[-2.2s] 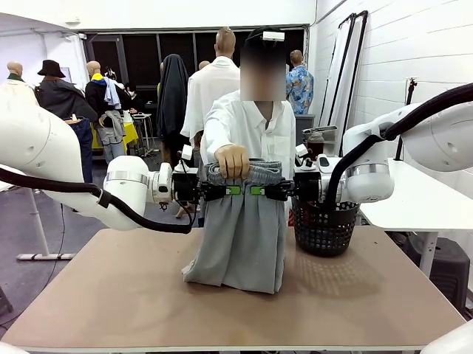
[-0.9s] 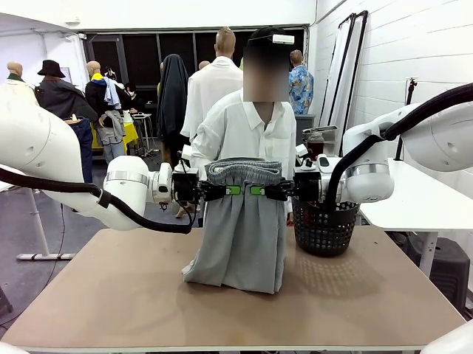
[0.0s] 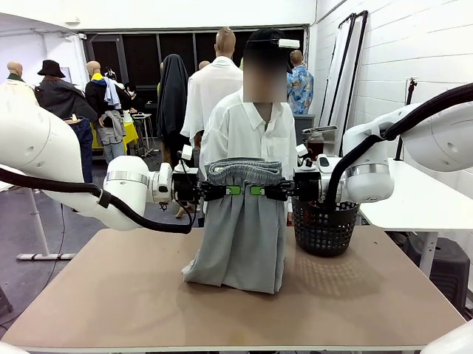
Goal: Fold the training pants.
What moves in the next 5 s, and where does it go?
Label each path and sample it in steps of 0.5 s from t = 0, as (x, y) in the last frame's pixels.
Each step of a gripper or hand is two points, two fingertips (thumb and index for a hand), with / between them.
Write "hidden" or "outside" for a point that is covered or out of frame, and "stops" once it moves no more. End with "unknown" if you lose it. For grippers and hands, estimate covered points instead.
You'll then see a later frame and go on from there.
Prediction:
grey training pants: (239, 227) (239, 227) (238, 226) (238, 225) (236, 223) (235, 225) (234, 229) (233, 224) (231, 212) (229, 197) (226, 189)
black perforated plastic basket: (325, 220) (325, 220) (325, 220) (325, 220) (326, 219) (340, 196) (366, 169) (376, 174) stops
human hand on the left: outside outside outside outside (294, 215)/(296, 226) (309, 201)/(310, 213) outside (390, 173)/(387, 182) (364, 182)/(363, 191) (328, 194)/(330, 202) outside
human hand on the right: (287, 223)/(290, 226) outside outside outside outside outside outside outside outside (319, 177)/(317, 187) outside
robot's left gripper: (240, 190)/(240, 189) (240, 190)/(240, 189) (240, 190)/(240, 189) (238, 187)/(238, 186) (231, 187)/(231, 186) (231, 188)/(231, 188) (230, 195)/(230, 194) (227, 191)/(227, 190) (232, 168)/(232, 167) (227, 144)/(226, 143) (225, 139)/(224, 138)
robot's right gripper: (251, 189)/(251, 190) (251, 189)/(251, 190) (251, 189)/(251, 190) (249, 187)/(249, 188) (243, 185)/(243, 186) (244, 186)/(244, 187) (241, 193)/(241, 194) (241, 187)/(241, 188) (239, 168)/(239, 168) (238, 145)/(238, 146) (237, 138)/(237, 139)

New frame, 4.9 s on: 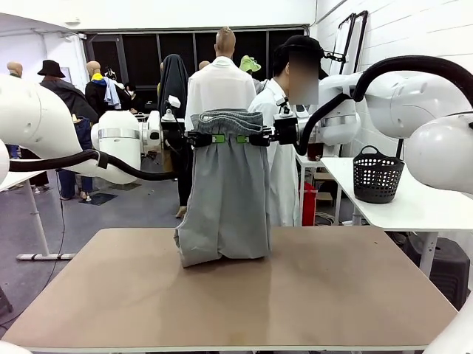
grey training pants: (226, 189) (226, 191) (227, 190) (228, 188) (229, 187) (228, 199) (226, 211) (224, 223) (223, 230) (223, 242) (223, 253)
robot's left gripper: (225, 138)/(224, 138) (225, 140)/(224, 140) (227, 134)/(226, 133) (228, 127)/(227, 126) (229, 143)/(229, 142) (226, 164)/(226, 164) (220, 190)/(220, 190) (220, 191)/(220, 191) (219, 201)/(219, 201) (214, 220)/(214, 221) (215, 236)/(215, 237)
robot's right gripper: (237, 138)/(237, 139) (237, 140)/(237, 140) (238, 133)/(237, 134) (236, 126)/(236, 127) (235, 144)/(235, 145) (237, 164)/(237, 165) (237, 192)/(237, 192) (236, 192)/(237, 192) (236, 201)/(236, 201) (234, 220)/(234, 219) (235, 235)/(235, 234)

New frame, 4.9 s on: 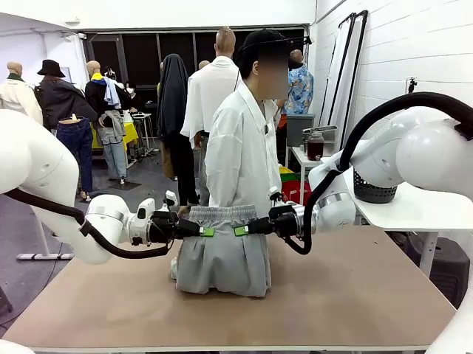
grey training pants: (223, 252) (223, 257) (223, 260) (223, 263) (222, 265) (223, 264) (223, 262) (223, 260) stops
robot's left gripper: (214, 233)/(214, 234) (216, 239)/(216, 240) (216, 239)/(216, 240) (217, 246)/(218, 247) (217, 249)/(217, 251) (218, 249)/(218, 250) (220, 245)/(220, 246) (222, 240)/(222, 242) stops
robot's right gripper: (234, 232)/(235, 231) (235, 238)/(235, 237) (235, 238)/(235, 237) (236, 248)/(236, 247) (234, 253)/(234, 251) (235, 250)/(235, 248) (236, 246)/(236, 245) (236, 244)/(236, 243) (236, 243)/(236, 241) stops

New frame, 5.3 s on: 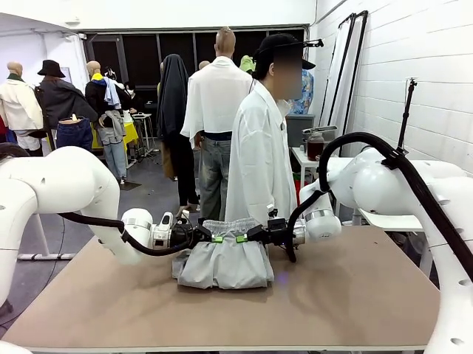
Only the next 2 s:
robot's left gripper: (223, 241)/(223, 243) (223, 241)/(222, 246) (219, 237)/(217, 250) (201, 234)/(196, 253) (177, 225)/(171, 244)
robot's right gripper: (237, 241)/(237, 240) (238, 243)/(237, 237) (247, 244)/(244, 231) (264, 244)/(258, 230) (277, 234)/(271, 220)

